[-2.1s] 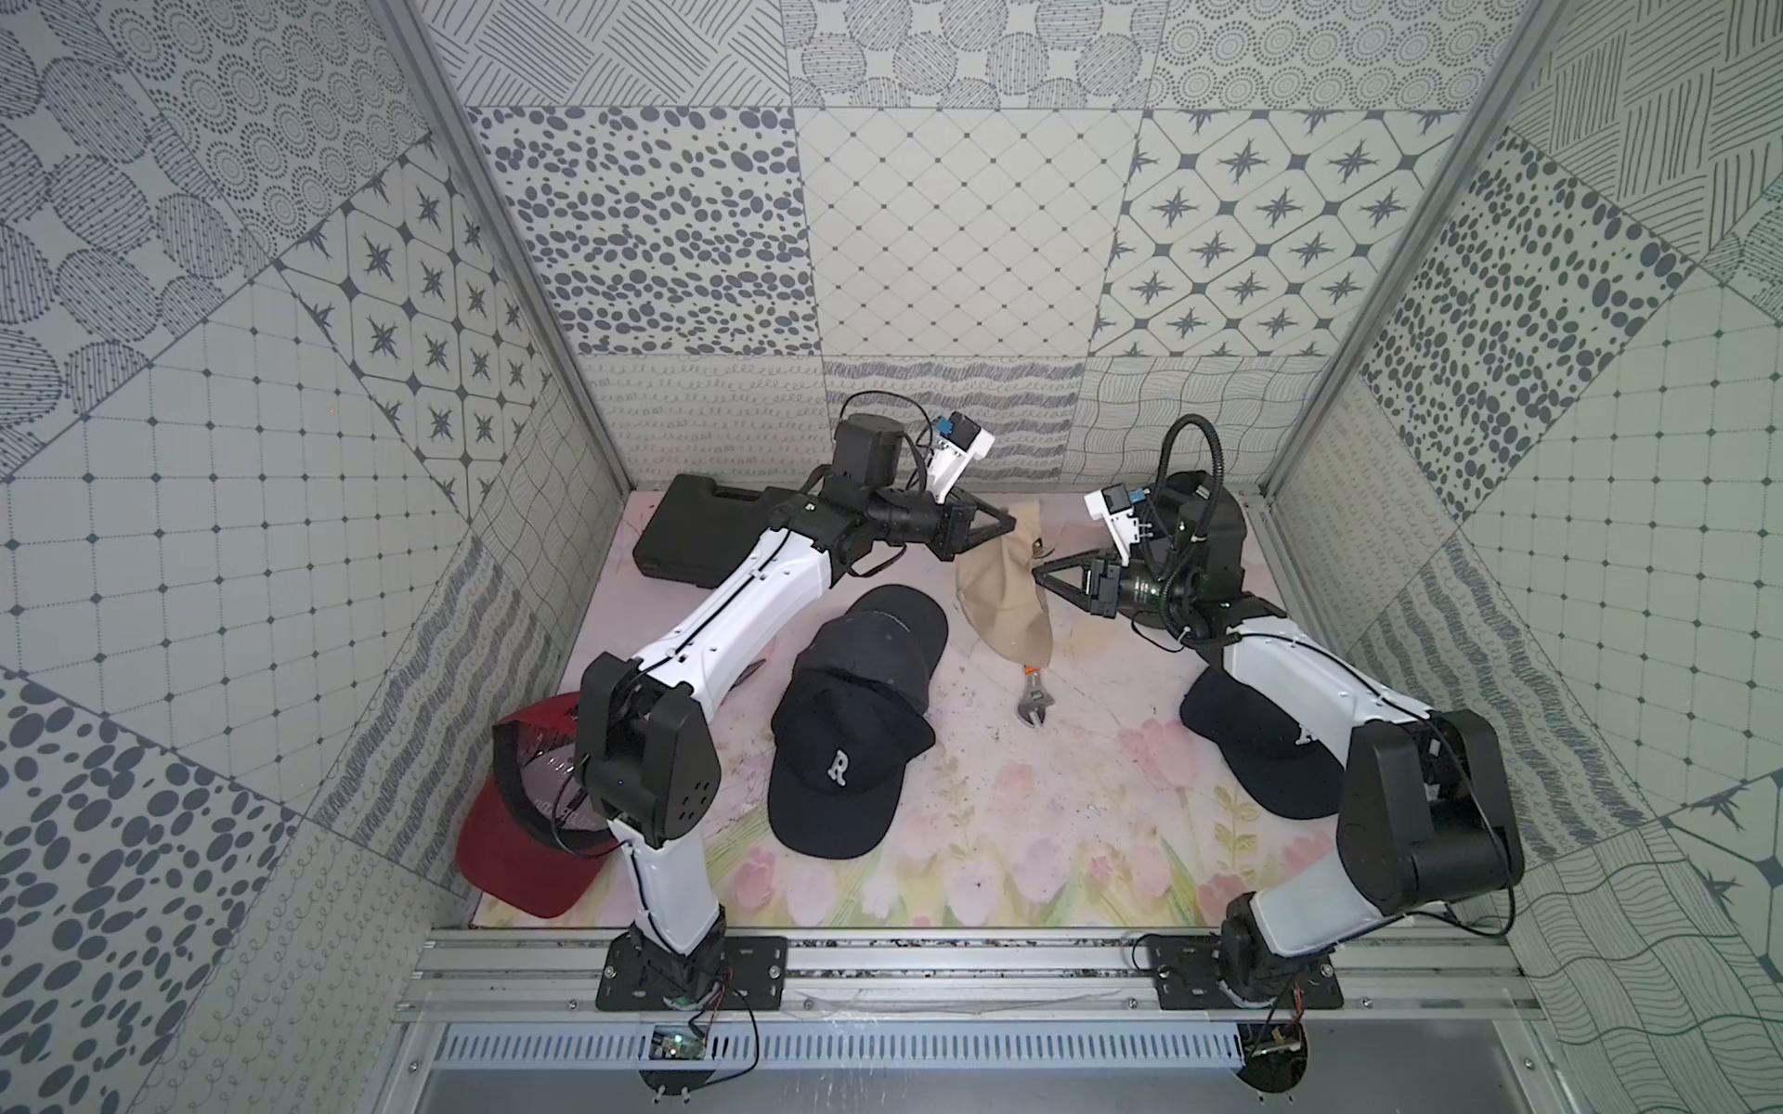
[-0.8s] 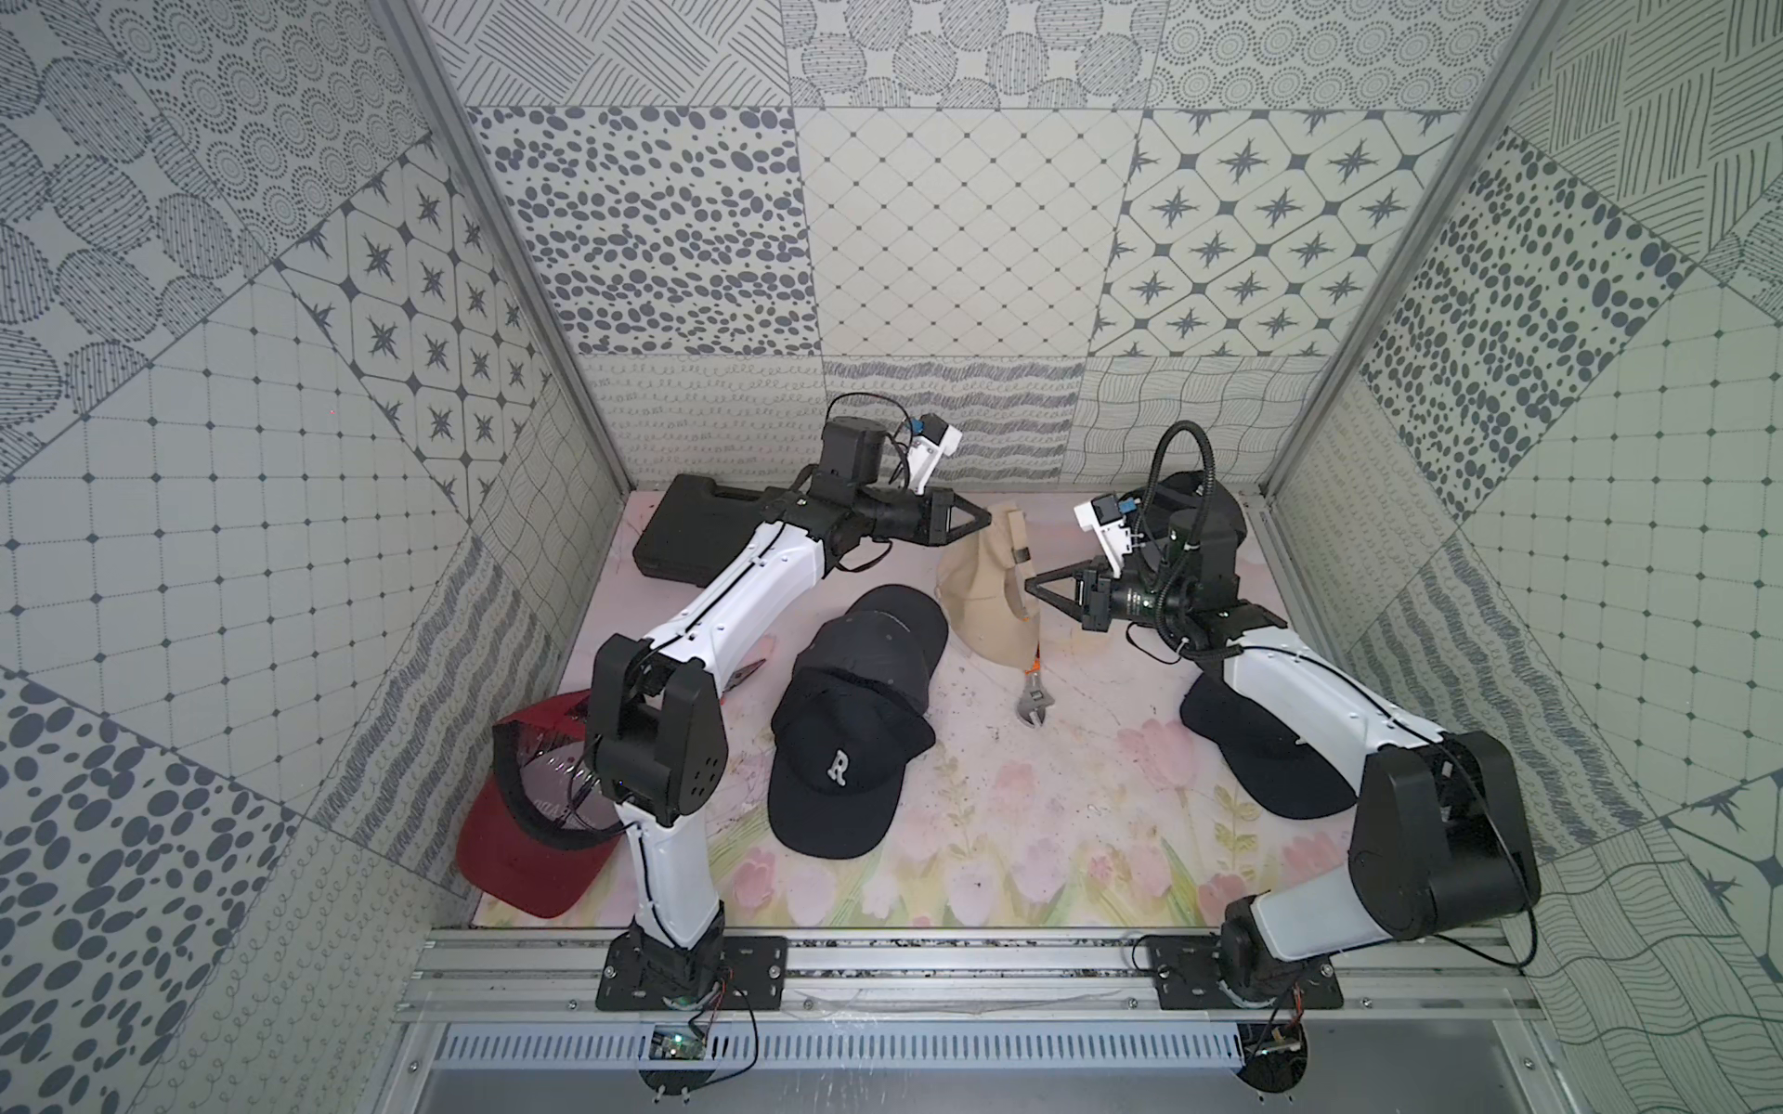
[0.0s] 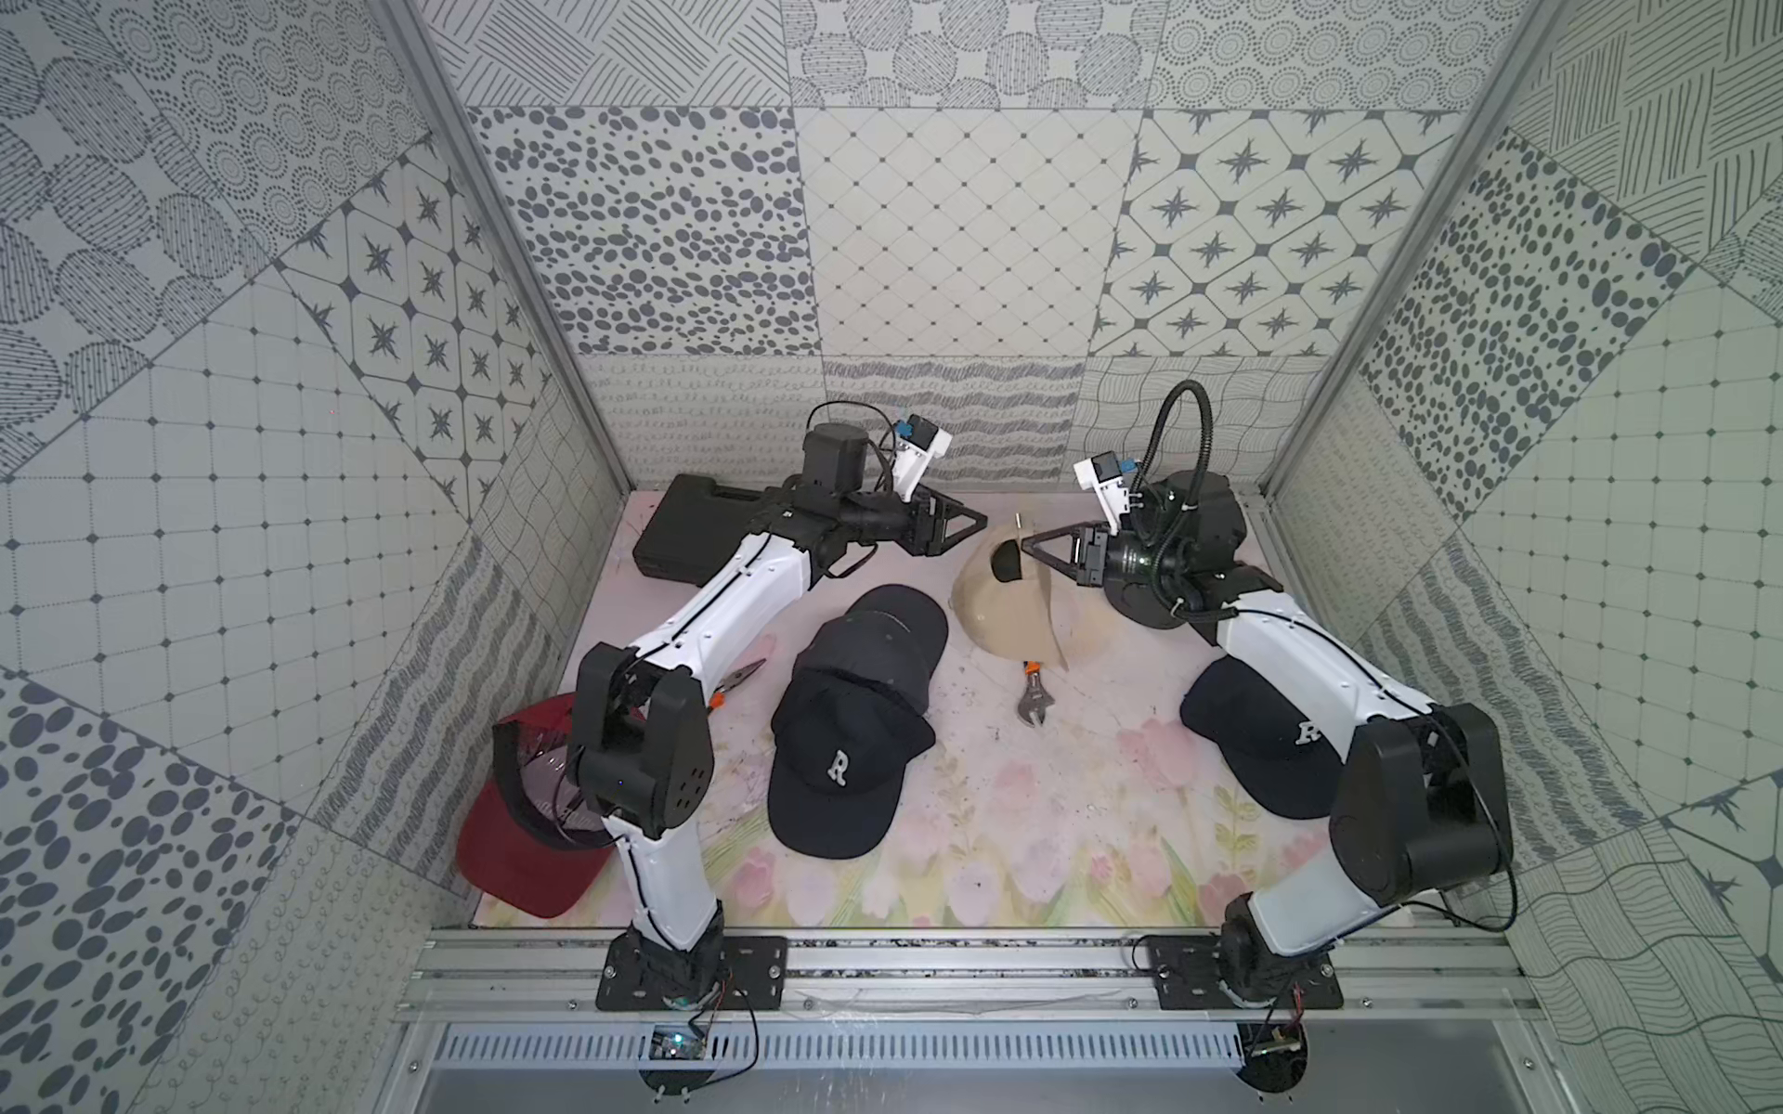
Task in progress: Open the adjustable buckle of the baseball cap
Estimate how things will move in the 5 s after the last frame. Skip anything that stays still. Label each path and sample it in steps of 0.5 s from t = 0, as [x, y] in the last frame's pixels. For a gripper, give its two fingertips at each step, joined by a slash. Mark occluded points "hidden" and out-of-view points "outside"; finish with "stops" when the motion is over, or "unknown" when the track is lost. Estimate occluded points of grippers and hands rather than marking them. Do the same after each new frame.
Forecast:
robot's left gripper: [964, 509]/[986, 522] [995, 516]/[1011, 536] [1003, 529]/[1013, 544] [1011, 538]/[1016, 545] [1011, 530]/[1011, 530] [1013, 520]/[1013, 520] [1012, 514]/[1012, 515] [1017, 517]/[1018, 517] [1023, 517]/[1023, 518] [1025, 520]/[1026, 521] [1022, 517]/[1034, 529]
robot's right gripper: [1022, 545]/[1022, 545] [1020, 549]/[1020, 549] [1019, 543]/[1019, 543] [1017, 539]/[1018, 539] [1017, 549]/[1018, 549] [1017, 554]/[1017, 554] [1070, 525]/[1081, 530] [1046, 510]/[1050, 532] [1044, 502]/[1043, 522] stops

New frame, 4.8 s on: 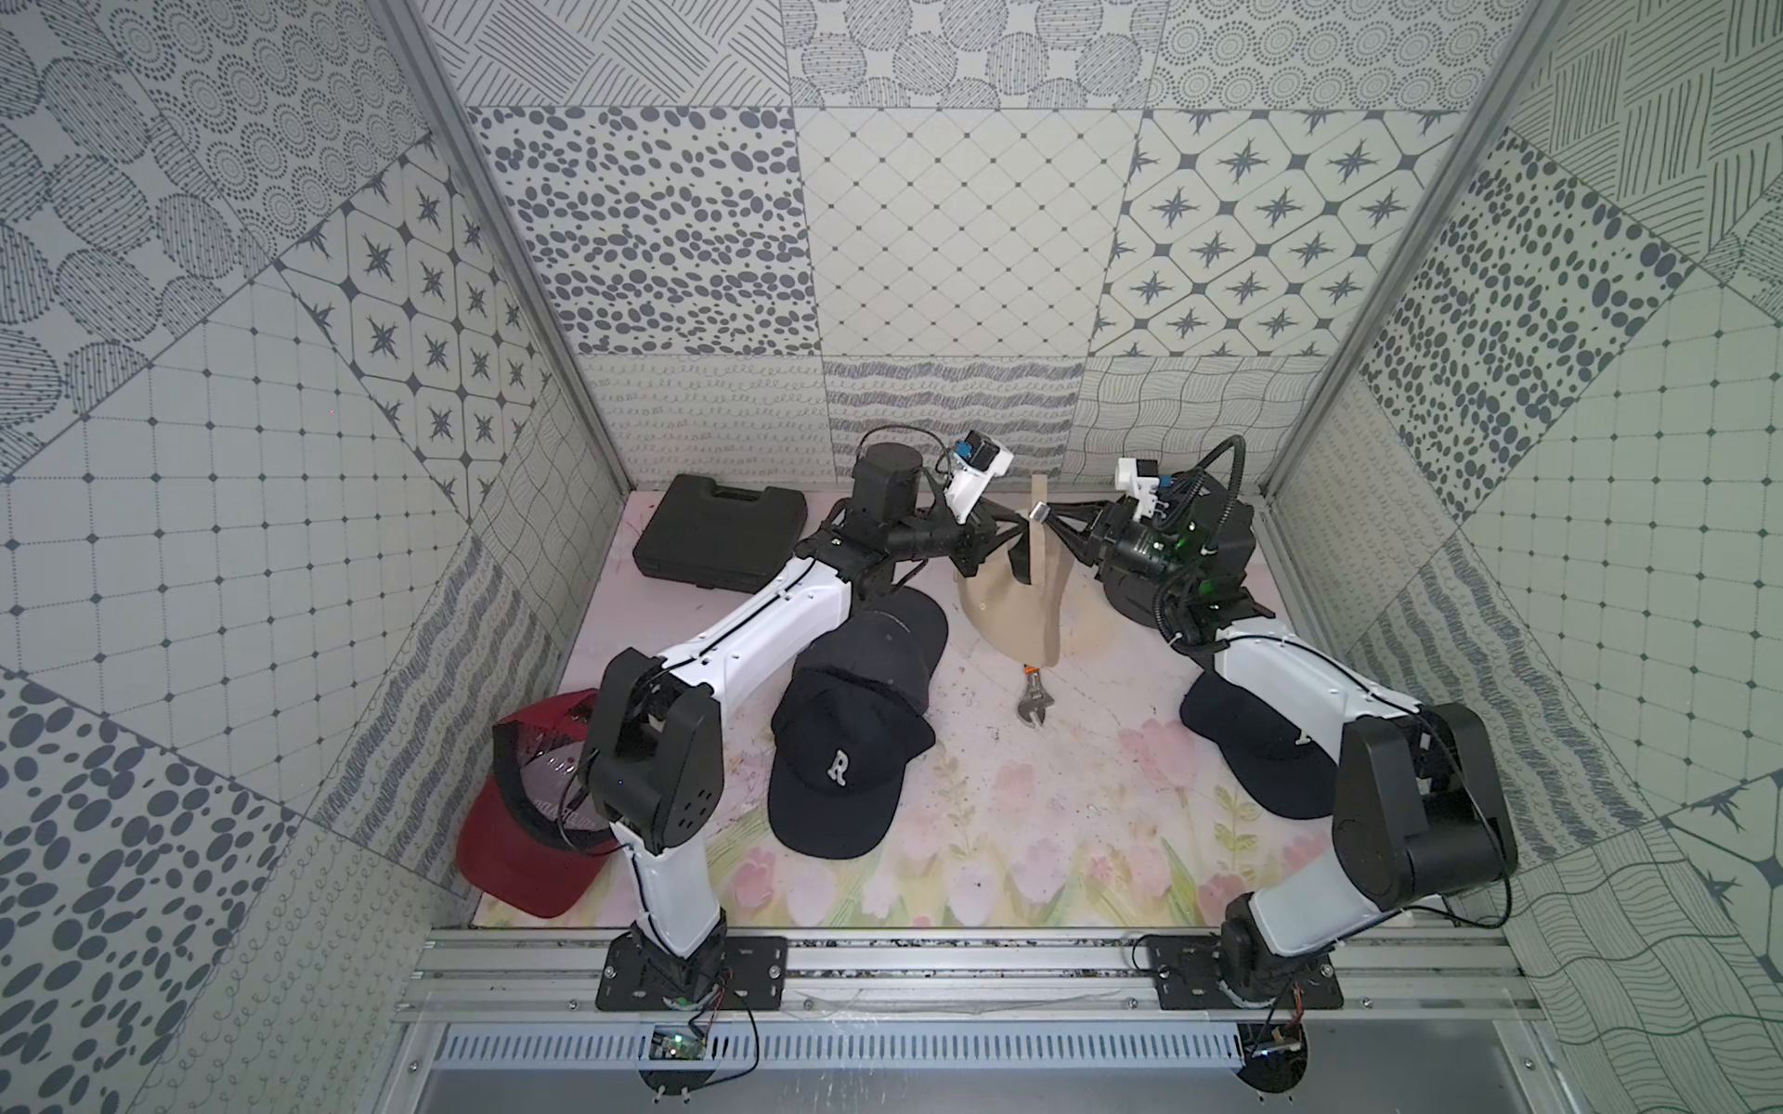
robot's left gripper: [1028, 522]/[1028, 522] [991, 500]/[1015, 525] [981, 486]/[1010, 514] [1010, 500]/[1030, 520] [1029, 522]/[1035, 528] [1038, 524]/[1038, 525] [1037, 518]/[1037, 519] stops
robot's right gripper: [1041, 506]/[1041, 509] [1058, 498]/[1058, 499] [1048, 512]/[1048, 513] [1039, 522]/[1039, 522] [1037, 526]/[1037, 526] [1042, 518]/[1044, 520] [1077, 548]/[1083, 549] [1053, 565]/[1058, 561] [1039, 551]/[1043, 550] stops

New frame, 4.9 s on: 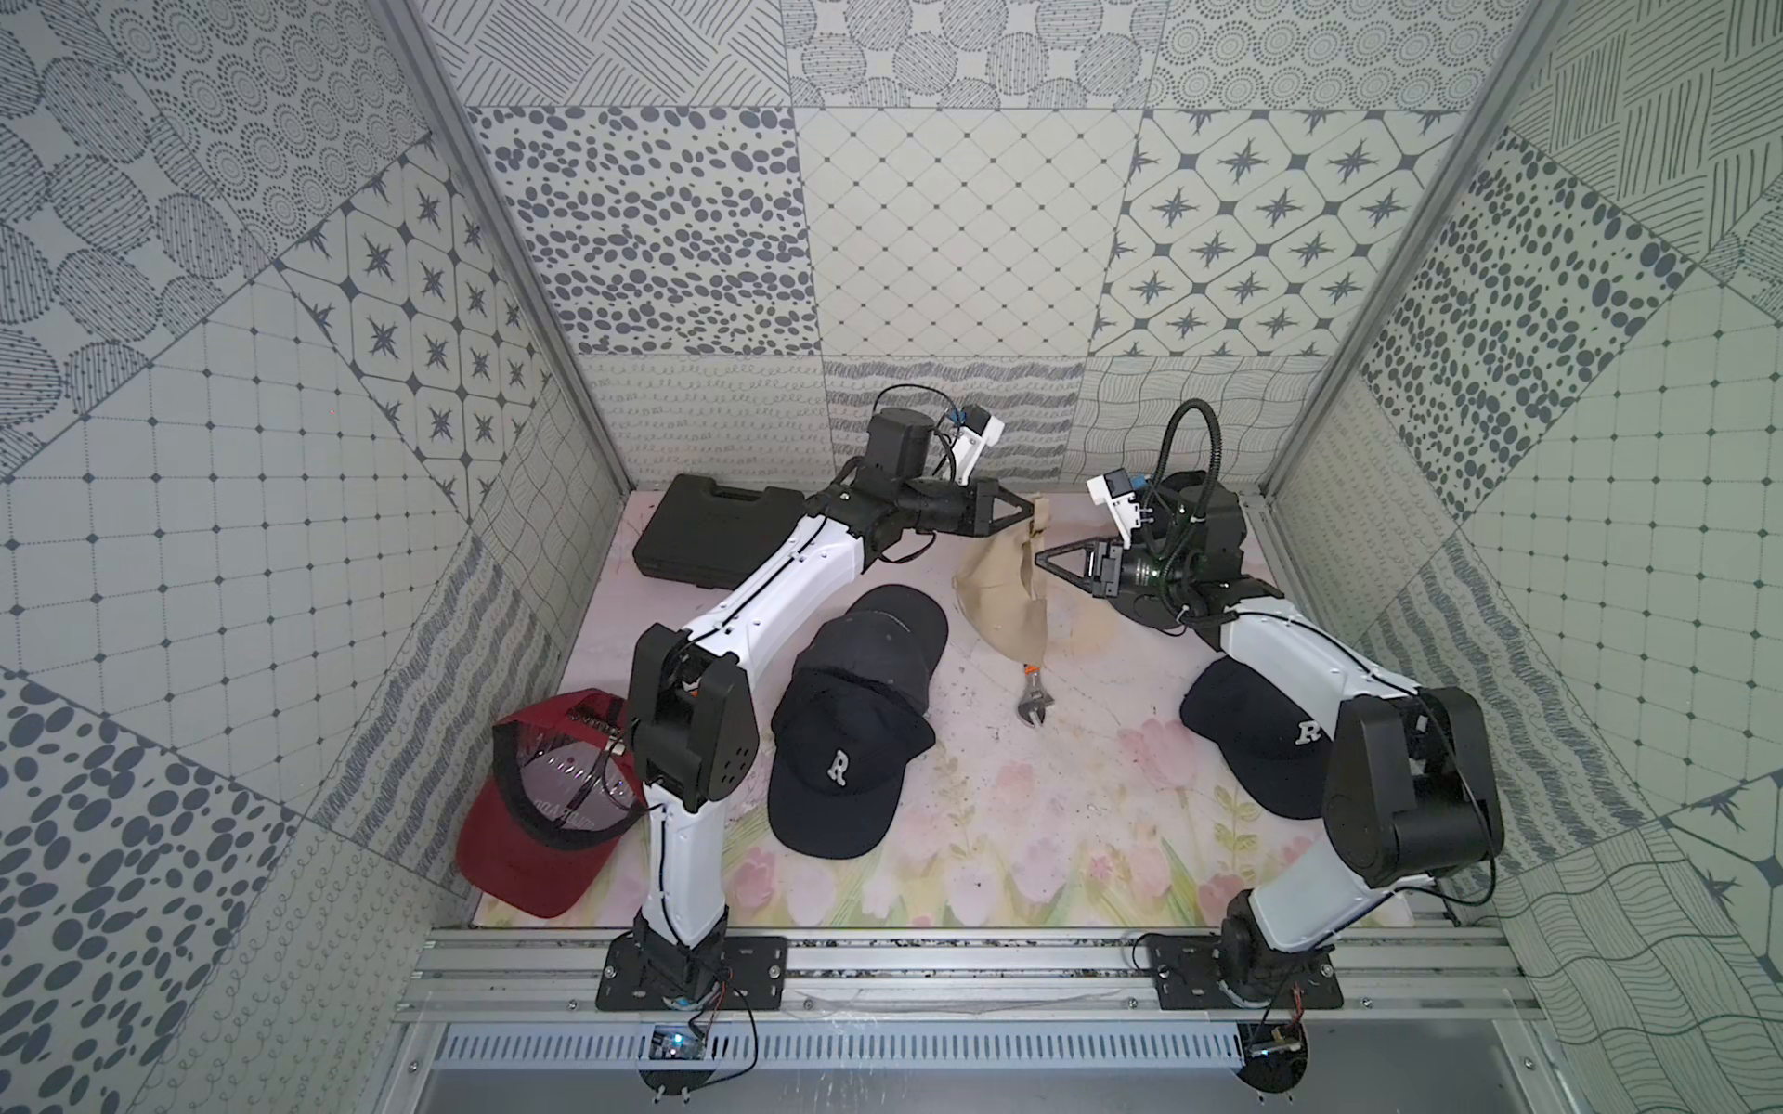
robot's left gripper: [1030, 509]/[1031, 509] [1021, 505]/[1031, 506] [1022, 505]/[1034, 506] [1018, 516]/[1032, 518] [1017, 521]/[1031, 524] [1019, 520]/[1019, 520] [1006, 517]/[1023, 523] [1005, 528]/[1022, 537] [1022, 539]/[1022, 539] [1010, 556]/[1011, 556] [1027, 568]/[1028, 569]
robot's right gripper: [1035, 560]/[1036, 560] [1040, 540]/[1040, 540] [1034, 533]/[1034, 532] [1036, 530]/[1037, 530] [1037, 523]/[1037, 523] [1036, 532]/[1036, 532] [1038, 540]/[1039, 539] [1038, 536]/[1038, 536] [1037, 541]/[1041, 540] [1076, 544]/[1079, 566] [1063, 541]/[1062, 567]

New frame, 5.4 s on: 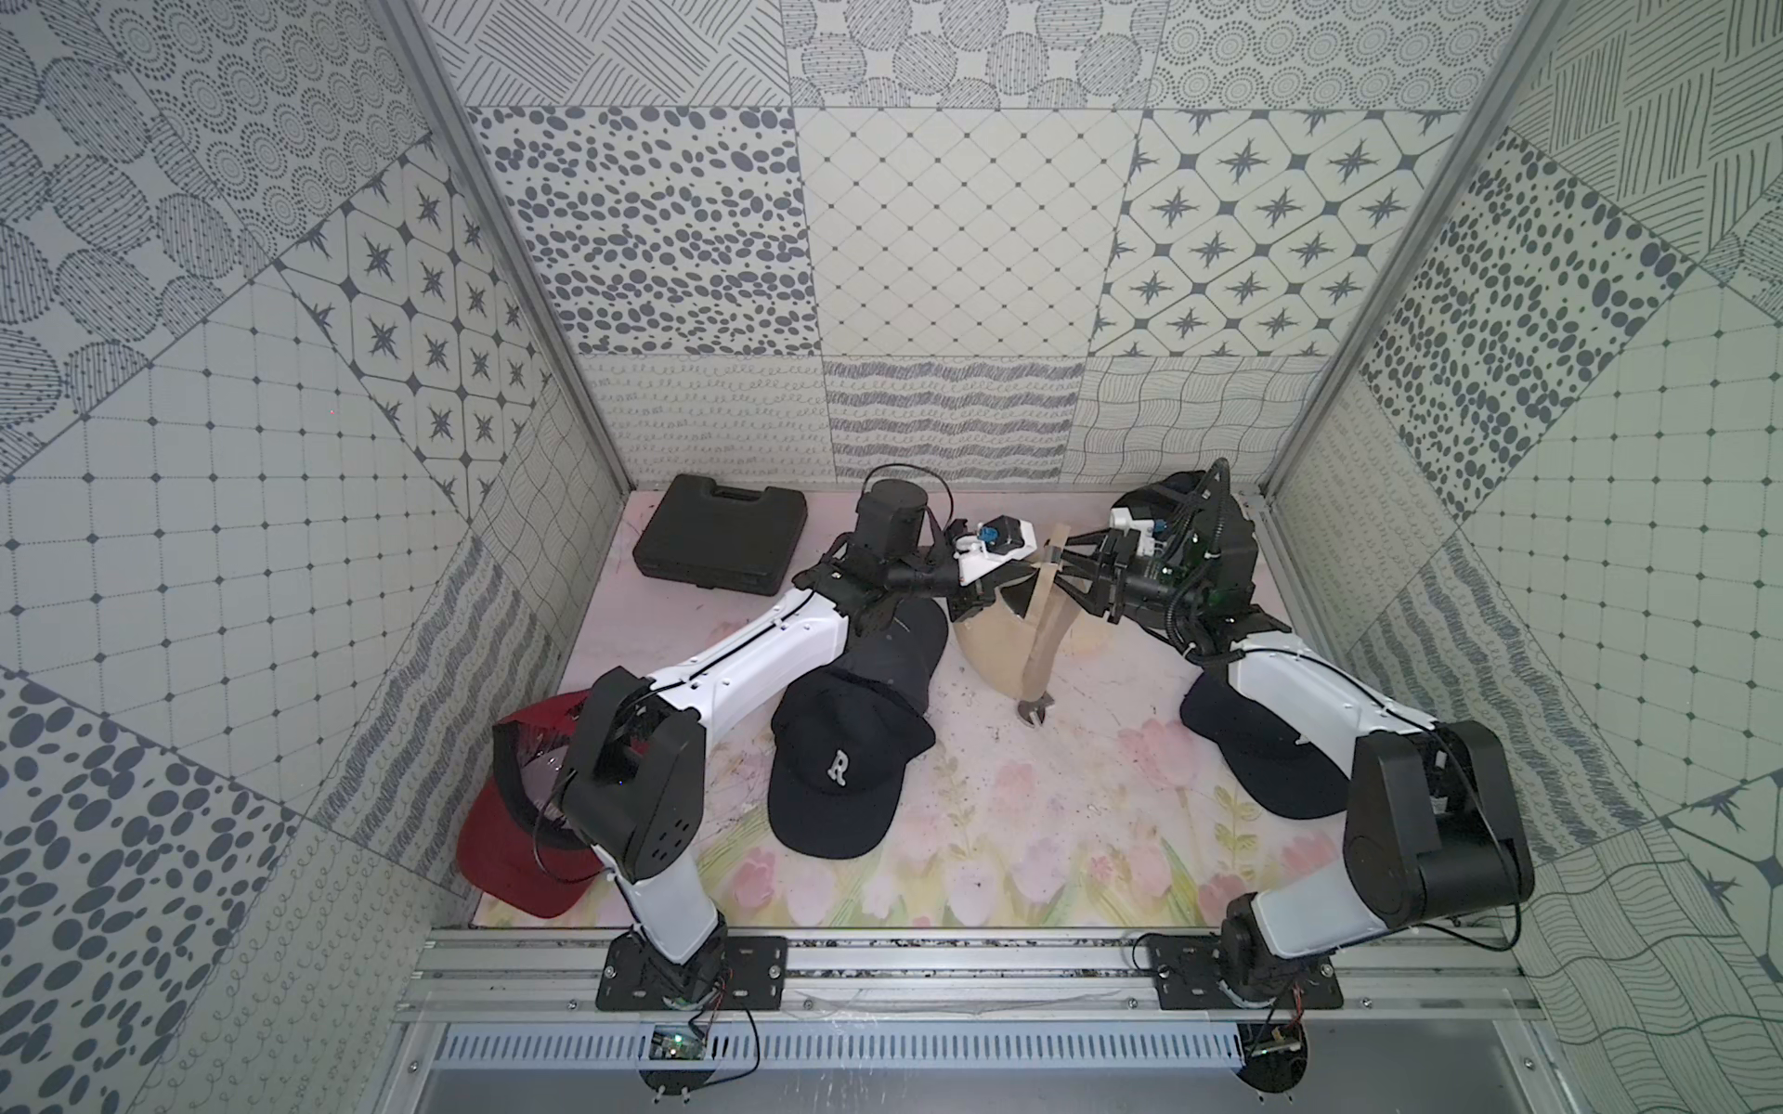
beige baseball cap: [1017, 618] [1025, 618] [1041, 608] [1048, 554] [1048, 557] [1036, 559] [1037, 548] [1047, 529] [1057, 509] [1066, 504] [1098, 496]
robot's left gripper: [1032, 568]/[1033, 569] [1036, 564]/[1036, 565] [1032, 538]/[1041, 565] [1035, 533]/[1049, 557] [1029, 533]/[1051, 559] [1039, 534]/[1051, 547] [1042, 535]/[1042, 536] [1046, 535]/[1047, 535] [1047, 540]/[1047, 540] [1038, 532]/[1050, 548] [973, 513]/[995, 528]
robot's right gripper: [1045, 544]/[1045, 571] [1035, 550]/[1035, 559] [1045, 538]/[1045, 541] [1050, 492]/[1051, 494] [1045, 493]/[1045, 495] [1032, 494]/[1031, 495] [1033, 492]/[1032, 495] [1041, 471]/[1040, 474] [1072, 432]/[1070, 436] [1086, 426]/[1084, 429] [1113, 416]/[1113, 419]

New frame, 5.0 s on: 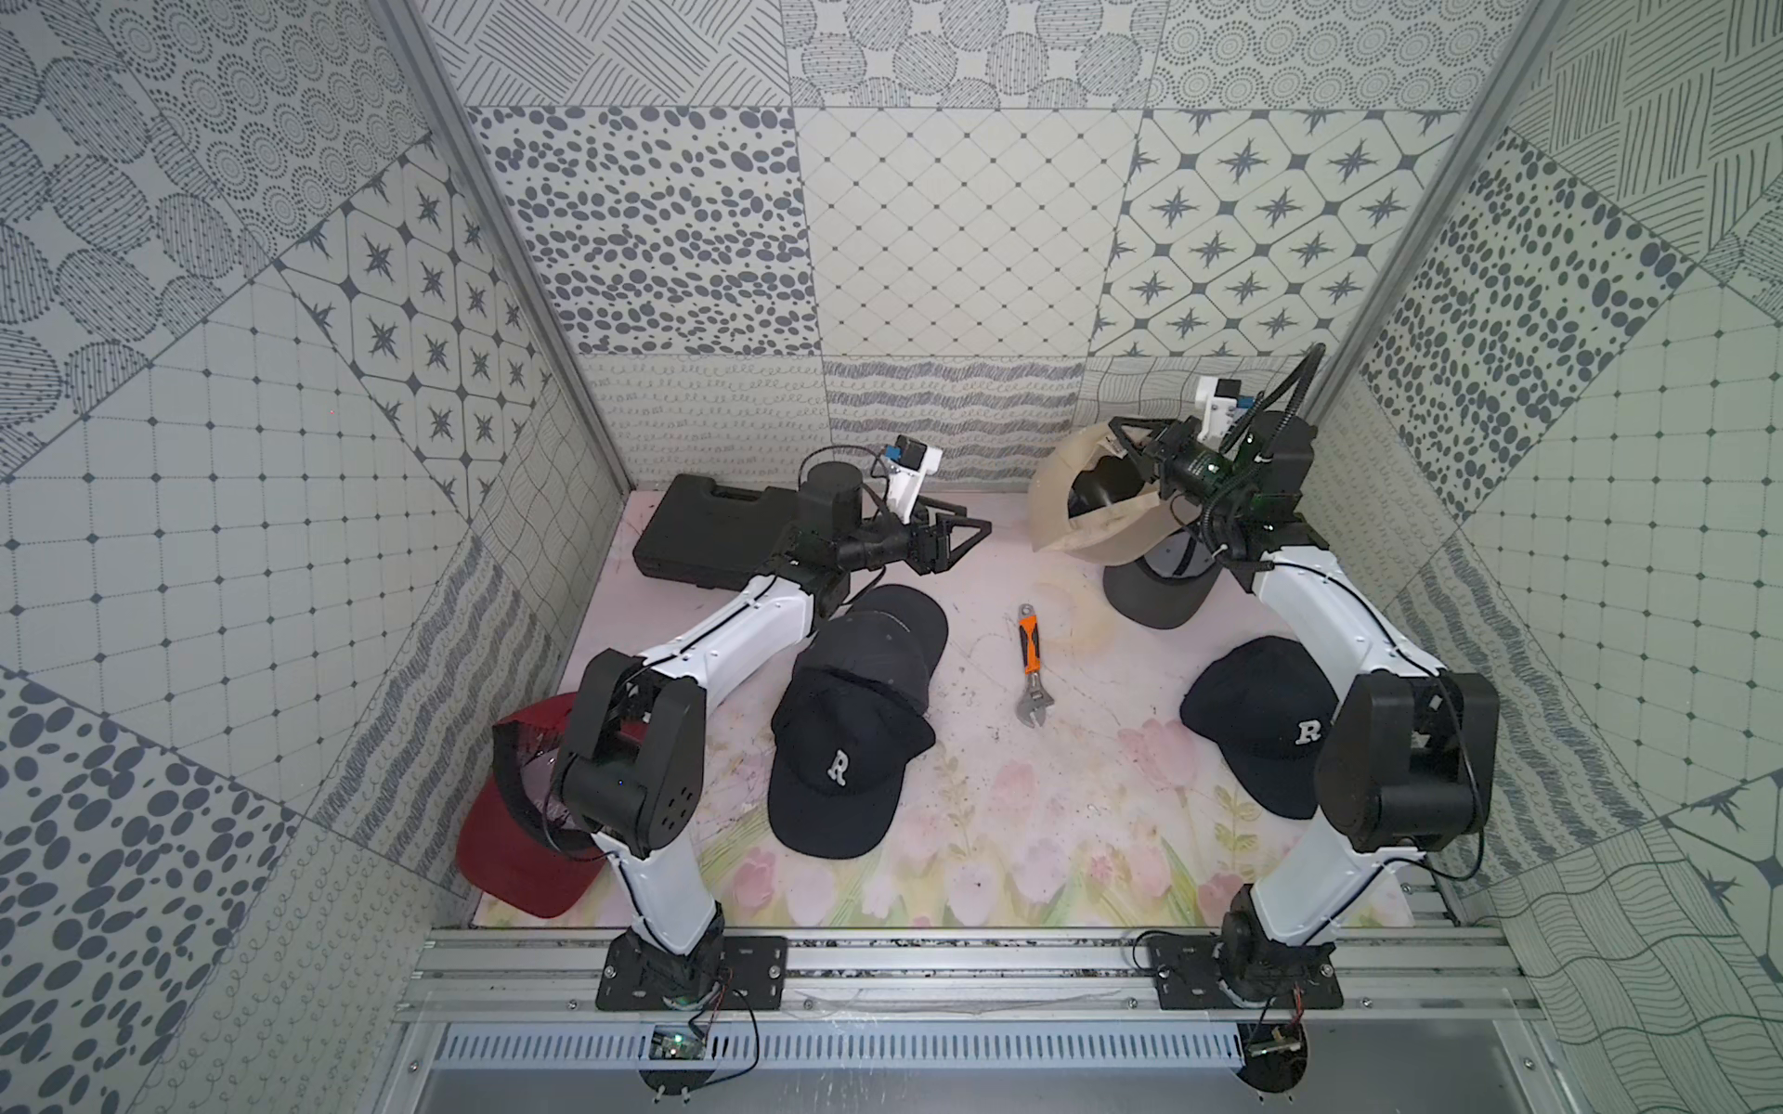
beige baseball cap: [1100, 496] [1123, 549] [1022, 496] stops
robot's left gripper: [967, 513]/[990, 528] [930, 521]/[955, 530] [919, 522]/[947, 530] [905, 521]/[935, 529] [877, 526]/[911, 531] [838, 572]/[881, 572] [811, 633]/[857, 632] [818, 679]/[869, 685] [819, 699]/[865, 707] [844, 697]/[845, 697] [813, 685]/[875, 694]
robot's right gripper: [1116, 420]/[1116, 422] [1105, 478]/[1106, 481] [1041, 447]/[1043, 449] [1012, 466]/[1028, 476] [1027, 474]/[1051, 485] [1039, 531]/[1076, 538] [1052, 601]/[1093, 606] [1051, 615]/[1095, 618] stops

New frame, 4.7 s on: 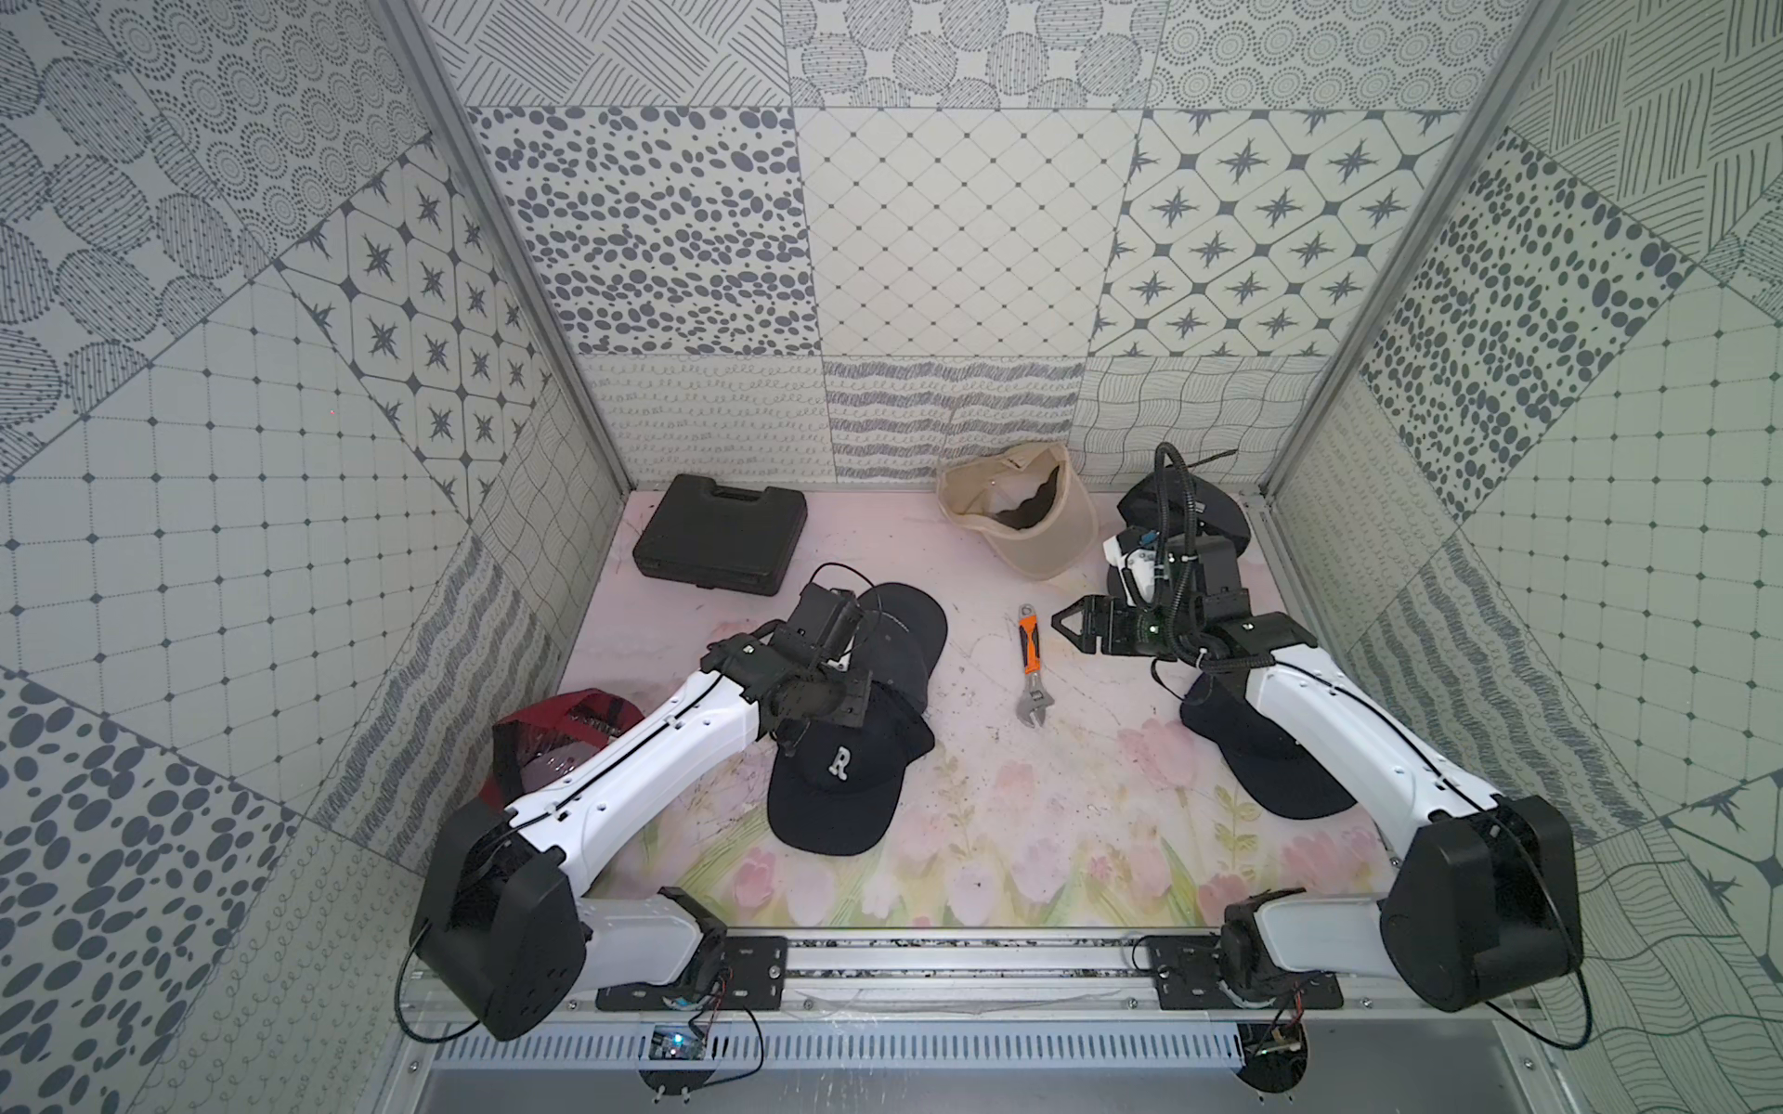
navy baseball cap with white letter: [844, 760] [844, 760] [839, 763] [833, 719] [852, 610] [939, 563] [960, 544] [969, 540] [981, 547] stops
robot's left gripper: [844, 694]/[845, 694] [812, 688]/[873, 696] [834, 694]/[861, 698] [834, 645]/[836, 646] [854, 548]/[856, 549] [932, 511]/[933, 512] [952, 499]/[953, 501] stops
robot's right gripper: [1055, 620]/[1095, 623] [1056, 620]/[1094, 624] [1061, 617]/[1098, 621] [1062, 617]/[1097, 622] [1049, 607]/[1074, 607] [1040, 582]/[1060, 578] [1035, 565]/[1053, 566] [1031, 559]/[1044, 564] [1051, 568]/[1059, 568] [1048, 581]/[1053, 576] [1047, 554]/[1047, 554]

